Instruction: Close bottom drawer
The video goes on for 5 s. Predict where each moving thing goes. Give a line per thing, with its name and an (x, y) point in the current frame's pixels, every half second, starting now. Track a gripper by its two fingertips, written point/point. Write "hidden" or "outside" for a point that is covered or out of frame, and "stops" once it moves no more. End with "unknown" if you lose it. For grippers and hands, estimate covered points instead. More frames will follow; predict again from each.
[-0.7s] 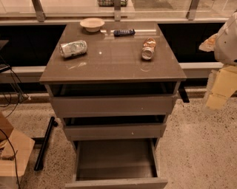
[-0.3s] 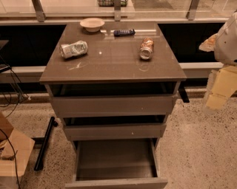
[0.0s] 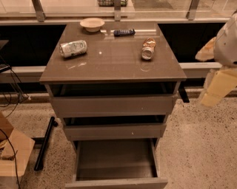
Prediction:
robot gripper with yellow fingers: (196, 58)/(201, 106) (188, 84)/(189, 102) (181, 98)/(181, 106) (174, 108)/(174, 115) (163, 127)/(164, 131) (154, 141)/(155, 144) (149, 148)/(150, 151) (146, 152)/(147, 155) (144, 158)/(146, 163) (143, 165)/(145, 169) (142, 168)/(144, 172)

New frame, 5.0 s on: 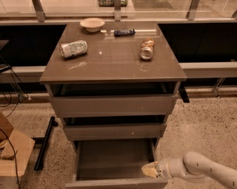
gray drawer: (116, 164) (116, 164) (116, 164) (116, 164) (116, 162) (115, 160) (115, 157) (115, 155) (115, 153) (115, 151) (115, 148)
robot gripper with yellow fingers: (142, 168)/(144, 172) (141, 177)/(143, 181) (142, 184)/(144, 188) (143, 185)/(145, 188) (142, 183)/(144, 187) (141, 178)/(143, 183) (140, 171)/(142, 175) (136, 167)/(138, 171) (133, 162)/(134, 166) (130, 156)/(132, 160) (129, 151)/(130, 154)

